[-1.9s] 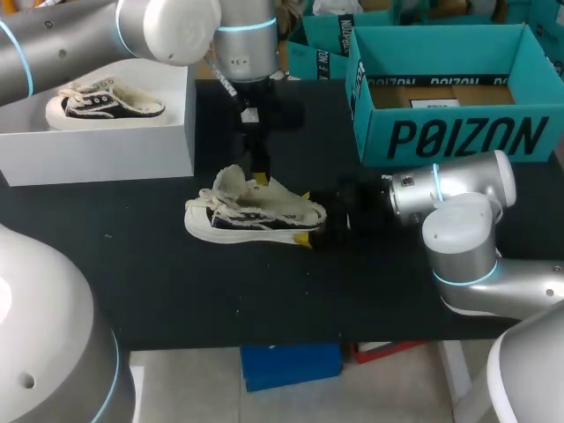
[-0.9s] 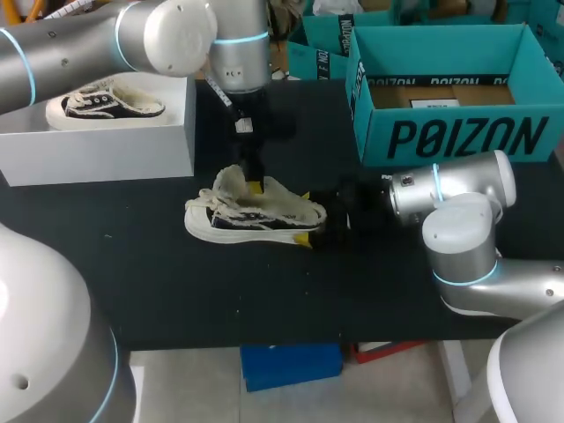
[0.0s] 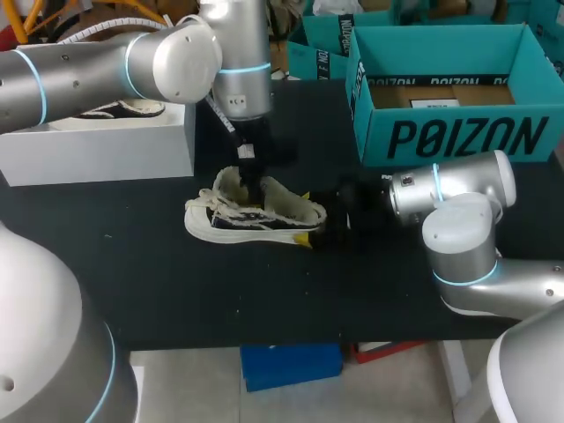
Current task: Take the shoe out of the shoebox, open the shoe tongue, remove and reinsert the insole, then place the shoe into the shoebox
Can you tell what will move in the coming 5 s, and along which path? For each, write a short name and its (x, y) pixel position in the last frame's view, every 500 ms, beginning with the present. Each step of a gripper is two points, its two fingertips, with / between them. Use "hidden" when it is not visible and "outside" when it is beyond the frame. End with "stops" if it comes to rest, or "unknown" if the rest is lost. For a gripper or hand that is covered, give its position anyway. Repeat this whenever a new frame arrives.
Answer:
robot's left gripper: (260, 219)/(260, 219) (260, 231)/(260, 231) (262, 236)/(262, 236) (264, 235)/(263, 237) (263, 231)/(263, 238) (257, 230)/(259, 242) (251, 229)/(251, 240) (251, 227)/(251, 238) (247, 228)/(247, 235) (248, 232)/(248, 233) (250, 233)/(250, 234)

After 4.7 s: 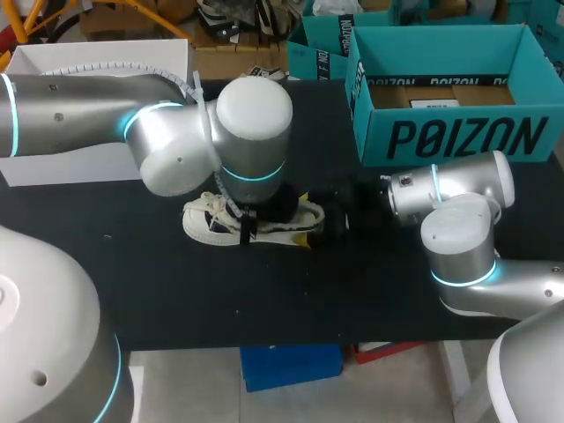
robot's left gripper: (248, 233)/(248, 234) (251, 233)/(251, 234) (254, 232)/(254, 233) (253, 232)/(253, 233) (252, 232)/(251, 233) (251, 230)/(251, 231) (251, 227)/(251, 227) (252, 223)/(252, 224) (252, 224)/(252, 224) (259, 221)/(258, 222) (262, 223)/(262, 223)

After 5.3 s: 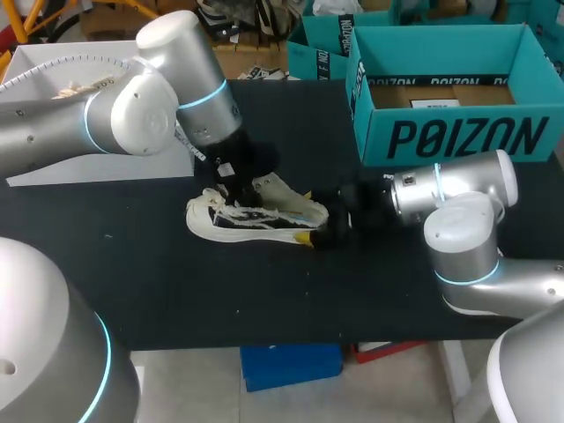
blue and cream insole: (265, 215) (266, 214) (268, 212) (271, 211) (274, 212) (277, 213) (277, 213) (277, 213) (278, 212) stops
robot's left gripper: (263, 220)/(263, 220) (260, 218)/(259, 219) (255, 217)/(255, 217) (261, 217)/(261, 218) (273, 214)/(270, 221) (295, 201)/(283, 225) (308, 211)/(301, 229) (310, 209)/(305, 227) (311, 207)/(306, 223) (311, 206)/(308, 219) (311, 211)/(311, 213)

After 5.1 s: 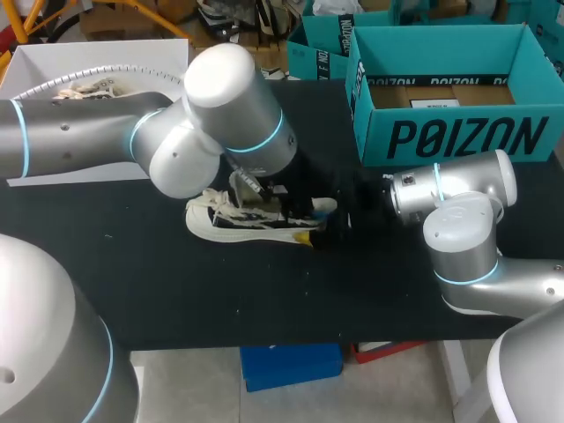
blue and cream insole: (281, 211) (285, 201) (289, 189) (298, 187) (307, 186) (303, 182) (300, 176) (301, 166) (302, 156) (302, 146) (300, 137)
robot's left gripper: (311, 212)/(311, 213) (302, 214)/(302, 215) (304, 186)/(304, 187) (308, 176)/(307, 177) (308, 171)/(307, 172) (303, 160)/(301, 162) (301, 161)/(300, 163) (292, 123)/(291, 124) (289, 123)/(288, 124) (288, 100)/(287, 101) (284, 95)/(283, 96)

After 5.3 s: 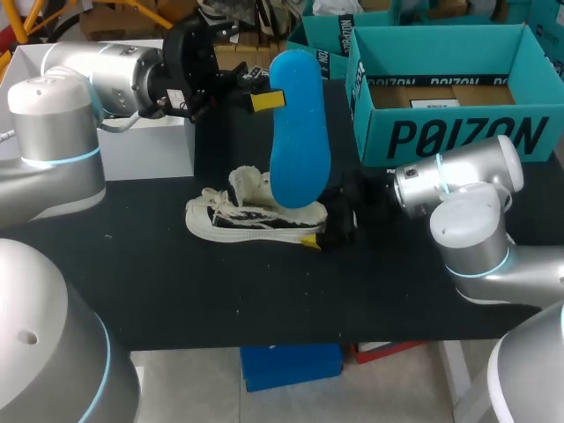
robot's right gripper: (300, 241)/(301, 208) (317, 229)/(316, 199) (319, 217)/(316, 188) (312, 213)/(311, 185) (300, 214)/(300, 184) (291, 218)/(292, 187) (289, 217)/(290, 186) (300, 221)/(301, 189) (305, 226)/(307, 192) (304, 230)/(308, 195) (306, 234)/(309, 199)

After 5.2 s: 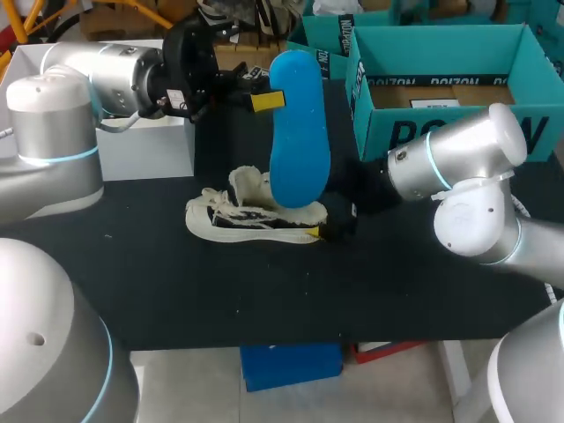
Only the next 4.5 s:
robot's right gripper: (307, 233)/(310, 198) (308, 235)/(310, 202) (310, 232)/(311, 198) (314, 211)/(313, 181) (303, 200)/(300, 172) (283, 201)/(280, 173) (269, 207)/(267, 180) (267, 207)/(267, 190) (269, 200)/(269, 200) (270, 201)/(270, 200)

